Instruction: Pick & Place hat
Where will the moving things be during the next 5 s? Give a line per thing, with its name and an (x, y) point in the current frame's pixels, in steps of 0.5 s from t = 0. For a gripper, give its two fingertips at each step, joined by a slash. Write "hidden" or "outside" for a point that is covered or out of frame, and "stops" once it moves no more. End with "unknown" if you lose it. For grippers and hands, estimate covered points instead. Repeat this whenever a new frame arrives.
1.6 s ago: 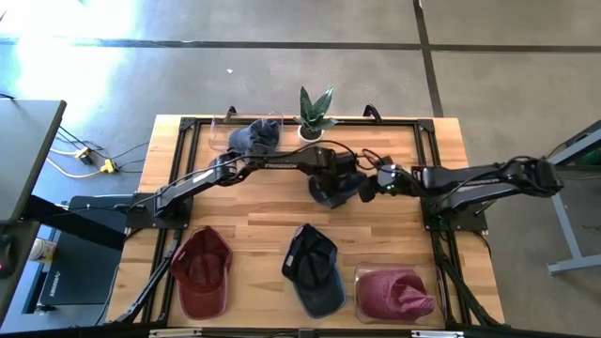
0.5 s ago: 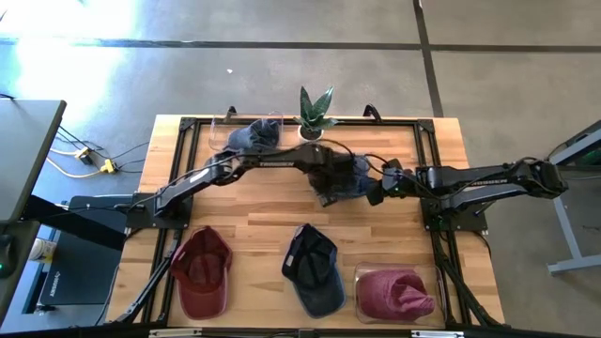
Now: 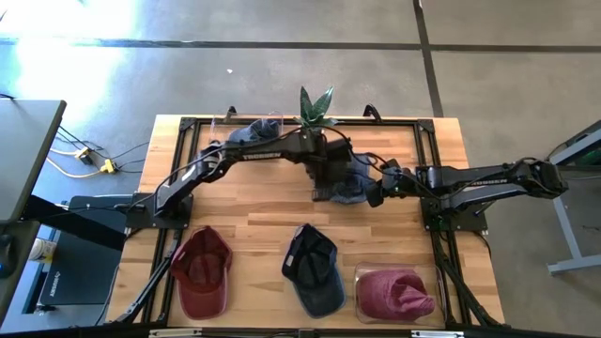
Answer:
blue denim cap: (344, 179) (345, 180) (346, 181) (348, 181) (348, 180) (348, 178) (347, 177) (309, 161) (274, 113) (255, 113) (246, 127)
robot's left gripper: (327, 181)/(327, 184) (326, 183)/(327, 186) (320, 183)/(321, 186) (326, 178)/(327, 181) (322, 187)/(323, 191) (287, 194)/(288, 197) (265, 199)/(267, 202) (244, 178)/(246, 181) (231, 168)/(233, 170) (229, 165)/(231, 168) (228, 163)/(230, 166)
robot's right gripper: (371, 187)/(371, 186) (371, 188)/(371, 188) (375, 191)/(375, 191) (373, 193)/(376, 190) (373, 197)/(376, 188) (347, 212)/(348, 198) (347, 208)/(348, 202) (305, 159)/(305, 158) (276, 94)/(277, 93) (240, 94)/(241, 94) (239, 118)/(240, 118)

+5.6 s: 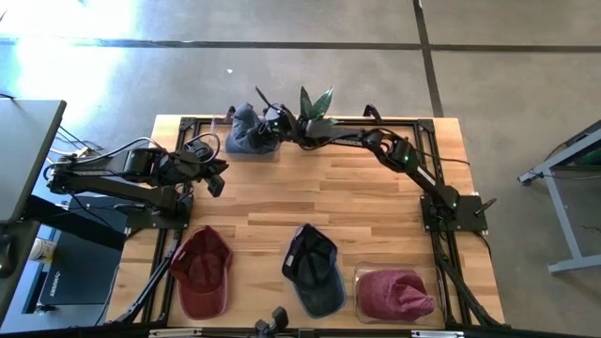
robot's left gripper: (227, 162)/(229, 165) (225, 161)/(228, 163) (217, 149)/(220, 150) (227, 130)/(228, 130) (231, 108)/(231, 108) (253, 115)/(253, 115) (264, 126)/(264, 126) (254, 130)/(254, 130) (261, 152)/(261, 152) (266, 150)/(266, 150) (265, 149)/(265, 149)
robot's right gripper: (256, 127)/(257, 126) (261, 123)/(267, 118) (260, 144)/(260, 144) (279, 148)/(279, 147) (284, 165)/(284, 165) (286, 156)/(286, 156) (286, 157)/(287, 156) (295, 159)/(295, 158) stops

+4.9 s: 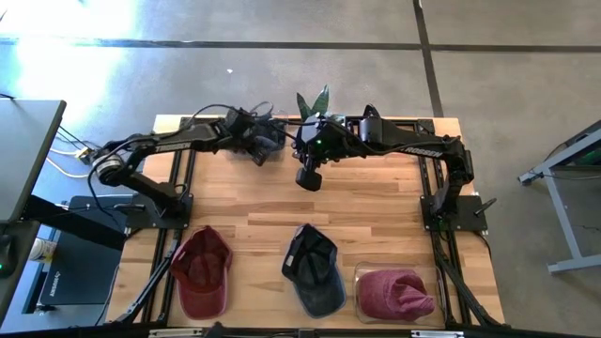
maroon cap: (201, 272) (201, 272) (201, 272) (201, 272) (201, 272) (224, 247) (320, 176) (342, 162) (341, 163) (354, 188) (348, 199)
robot's left gripper: (262, 145)/(262, 145) (267, 138)/(267, 138) (237, 184)/(237, 184) (231, 273)/(238, 273) (223, 298)/(238, 297) (233, 277)/(234, 277) (310, 217)/(310, 217) (329, 195)/(329, 195) (327, 195)/(327, 195) (317, 202)/(317, 202) (311, 213)/(311, 214)
robot's right gripper: (295, 156)/(295, 156) (300, 166)/(300, 165) (310, 184)/(315, 175) (321, 187)/(323, 174) (333, 198)/(332, 185) (342, 191)/(339, 177) (368, 177)/(361, 161) (364, 165)/(364, 144) (350, 147)/(351, 143) (387, 204)/(386, 203) (375, 215)/(367, 208)

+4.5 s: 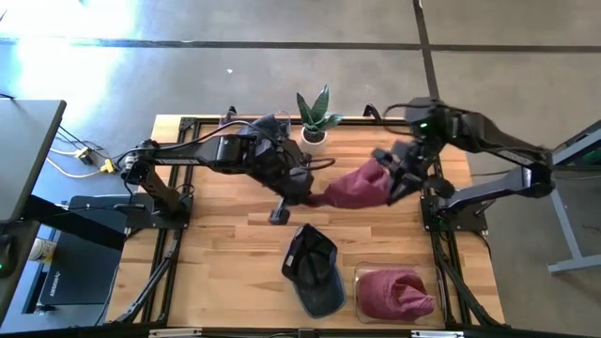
maroon cap: (354, 188) (348, 199) (343, 205) (345, 202) (348, 207) (383, 232) (408, 259) (405, 284) (402, 287) (394, 291) (395, 291)
robot's left gripper: (317, 202)/(317, 202) (311, 213)/(311, 214) (309, 217)/(309, 217) (313, 210)/(313, 210) (321, 204)/(319, 209) (300, 169)/(301, 182) (298, 179)/(297, 193) (299, 185)/(298, 200) (297, 188)/(296, 202) stops
robot's right gripper: (387, 204)/(386, 203) (375, 215)/(367, 208) (384, 214)/(378, 196) (367, 230)/(361, 213) (366, 231)/(365, 229) (377, 234)/(377, 233) (411, 277)/(411, 277) (402, 283)/(402, 283) (392, 299)/(392, 299) (371, 276)/(371, 276) (390, 297)/(390, 297)

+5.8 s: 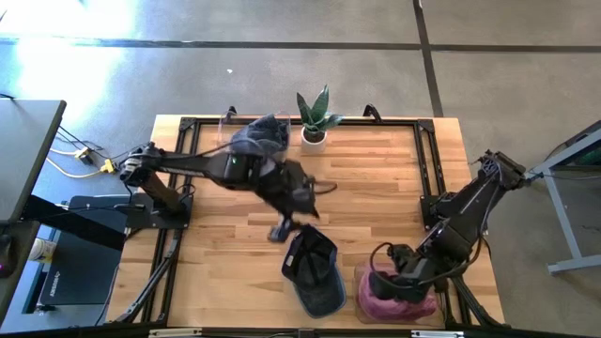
robot's left gripper: (318, 217)/(312, 232) (346, 272)/(338, 284) (375, 277)/(368, 289) (376, 284)/(369, 296) (343, 259)/(340, 266) (337, 257)/(336, 261) (333, 246)/(332, 251) (327, 242)/(327, 247) (325, 231)/(324, 237) (316, 222)/(316, 228) (293, 209)/(293, 214)
robot's right gripper: (396, 299)/(397, 299) (380, 296)/(380, 296) (371, 294)/(372, 294) (392, 293)/(406, 290) (393, 269)/(393, 269) (415, 290)/(416, 290) (399, 279)/(399, 279) (407, 277)/(407, 277) (420, 313)/(420, 313) (418, 297)/(418, 297) (389, 285)/(389, 285)

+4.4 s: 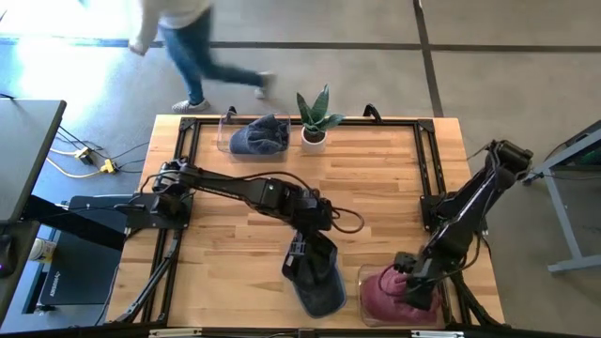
blue denim cap with dark lining: (314, 270) (314, 270) (314, 270) (314, 270) (314, 270) (314, 270) (312, 265) (296, 227) (286, 205) (286, 216) (287, 227)
robot's left gripper: (320, 228)/(320, 233) (301, 209)/(301, 214) (280, 211)/(282, 215) (270, 219)/(273, 222) (279, 214)/(281, 218) (294, 222)/(298, 233) (303, 221)/(309, 232) (311, 188)/(312, 190) (249, 201)/(250, 201) (280, 250)/(289, 256) (288, 260)/(281, 276)
robot's right gripper: (418, 293)/(418, 293) (404, 293)/(404, 292) (359, 234)/(359, 234) (346, 230)/(349, 225) (328, 240)/(334, 236) (337, 229)/(342, 226) (340, 227)/(344, 224) (356, 205)/(358, 201) (366, 195)/(367, 190) (365, 191)/(366, 186) (364, 199)/(365, 194)

